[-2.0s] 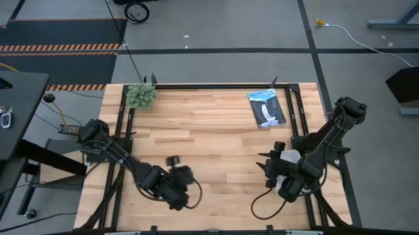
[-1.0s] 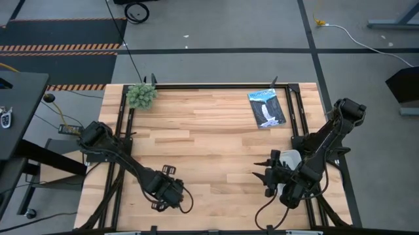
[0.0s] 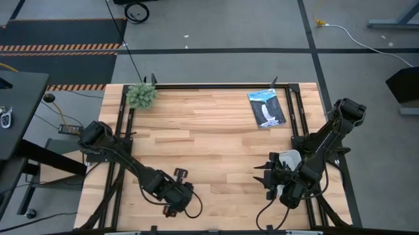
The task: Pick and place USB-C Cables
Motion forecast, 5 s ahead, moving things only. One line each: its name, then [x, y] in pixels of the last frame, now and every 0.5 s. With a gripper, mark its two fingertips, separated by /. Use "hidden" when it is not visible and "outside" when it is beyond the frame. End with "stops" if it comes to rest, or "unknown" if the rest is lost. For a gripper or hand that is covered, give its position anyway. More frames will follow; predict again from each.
robot's left gripper: [184, 195]/[184, 195] [224, 175]/[224, 175] [235, 173]/[235, 174] [236, 173]/[236, 174] [235, 171]/[235, 177] [227, 174]/[228, 184] [230, 172]/[229, 180] [229, 174]/[229, 181] [228, 174]/[227, 182] [222, 174]/[221, 181] [208, 167]/[207, 174]
robot's right gripper: [254, 177]/[254, 168] [246, 179]/[247, 169] [231, 178]/[232, 163] [226, 177]/[226, 166] [228, 173]/[228, 172] [253, 166]/[253, 165] [292, 164]/[292, 163] [296, 166]/[297, 164] [295, 168]/[298, 163] [286, 167]/[288, 162] [273, 165]/[272, 160]

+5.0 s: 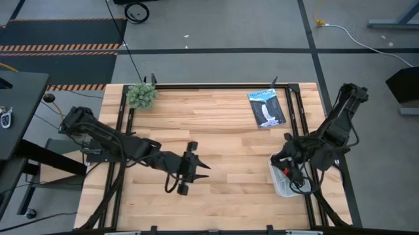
robot's left gripper: [209, 168]/[208, 175] [201, 163]/[200, 167] [180, 152]/[180, 153] [161, 137]/[161, 137] [152, 128]/[152, 129] [153, 128]/[153, 128] [155, 130]/[155, 130] [155, 133]/[155, 133] [155, 132]/[155, 132] [155, 132]/[155, 132] [162, 136]/[162, 136]
robot's right gripper: [272, 165]/[271, 160] [267, 169]/[266, 166] [270, 155]/[270, 154] [273, 149]/[273, 149] [269, 146]/[269, 146] [265, 138]/[265, 138] [259, 135]/[259, 135] [265, 134]/[265, 134] [270, 134]/[270, 134] [266, 138]/[266, 138] [264, 136]/[264, 136]

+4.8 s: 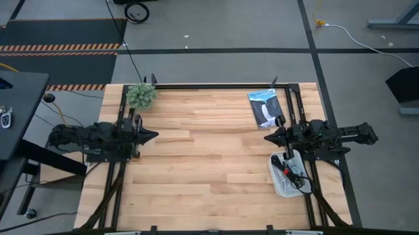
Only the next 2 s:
robot's left gripper: [158, 133]/[158, 133] [164, 136]/[164, 136] stops

